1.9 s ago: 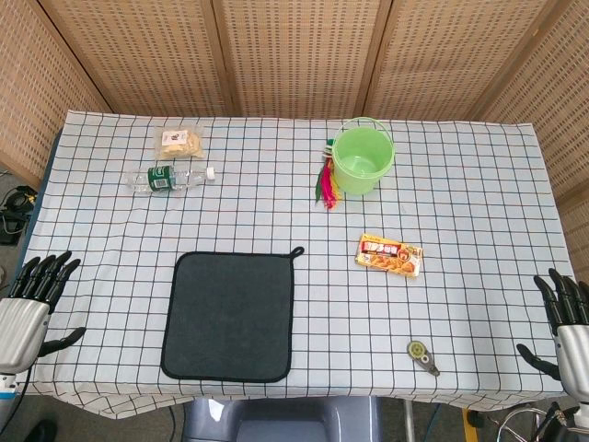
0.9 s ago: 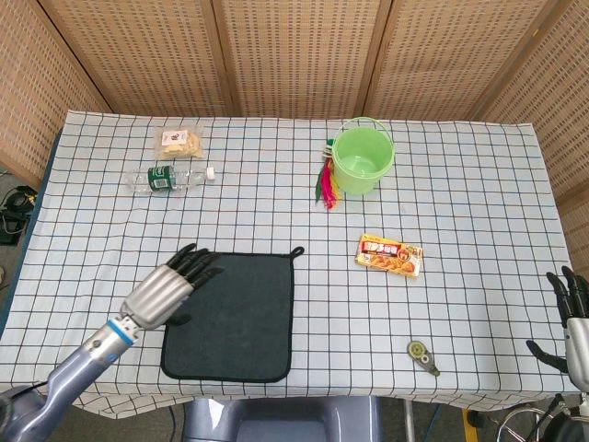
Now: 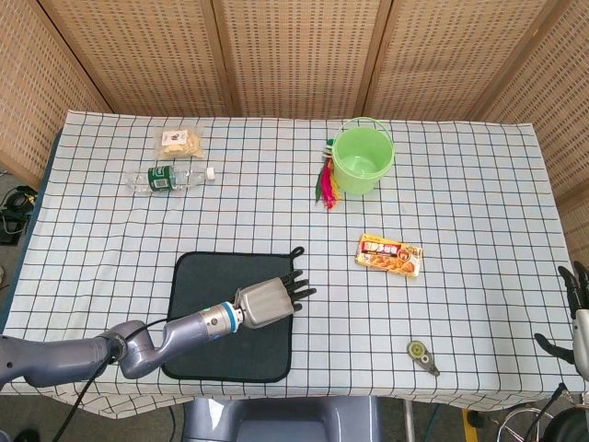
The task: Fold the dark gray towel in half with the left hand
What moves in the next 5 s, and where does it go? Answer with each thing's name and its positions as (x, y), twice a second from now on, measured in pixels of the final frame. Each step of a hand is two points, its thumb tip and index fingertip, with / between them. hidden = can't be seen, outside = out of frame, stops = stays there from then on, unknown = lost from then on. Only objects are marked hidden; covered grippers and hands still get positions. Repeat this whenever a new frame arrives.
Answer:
dark gray and yellow towel: (231, 316) (231, 316) (231, 316) (231, 316) (231, 316) (228, 316) (221, 316) (210, 317) (202, 316) (200, 315) (198, 315)
left robot hand: (285, 308)/(301, 308) (293, 310)/(307, 309) (292, 308)/(306, 308) (290, 307)/(301, 308) (288, 306)/(297, 307) (282, 305)/(290, 305) (261, 303)/(269, 302) (227, 308)/(234, 307) (200, 308)/(207, 306) (188, 303)/(195, 301) (181, 304)/(189, 302)

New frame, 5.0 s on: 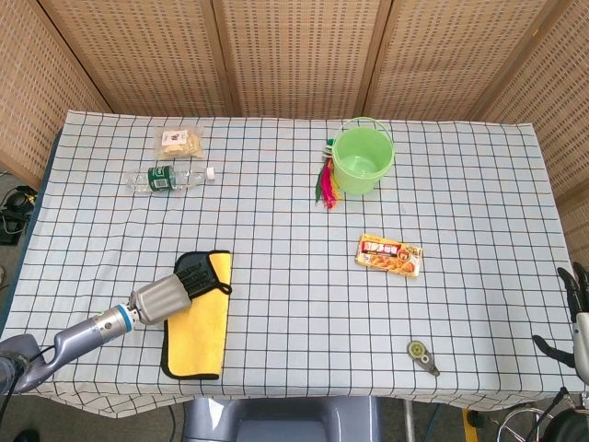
left robot hand: (181, 304)/(189, 302) (180, 303)/(188, 301) (178, 302)/(186, 299) (175, 297)/(189, 286) (202, 295)/(223, 280) (219, 290)/(235, 279) (225, 290)/(235, 278) (225, 292)/(235, 277) (224, 291)/(234, 275) (206, 280)/(217, 263) (178, 268)/(191, 245)

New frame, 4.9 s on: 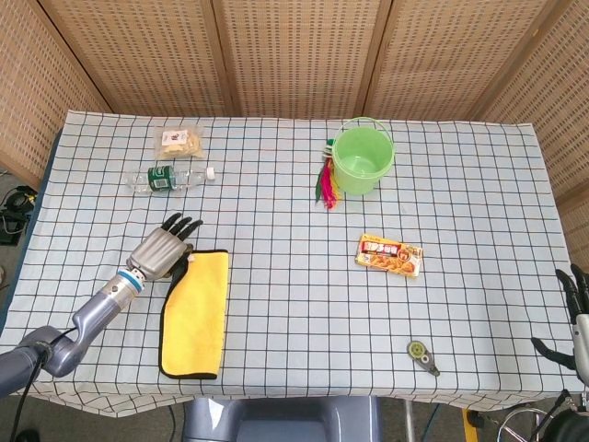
left robot hand: (180, 269)/(191, 249) (168, 262)/(187, 232) (159, 263)/(180, 219) (166, 315)/(182, 292) (166, 352)/(178, 339) (164, 371)/(175, 359) (164, 378)/(173, 367) (168, 377)/(175, 369) (171, 374)/(175, 369) (170, 374)/(174, 369) (166, 375)/(178, 363)

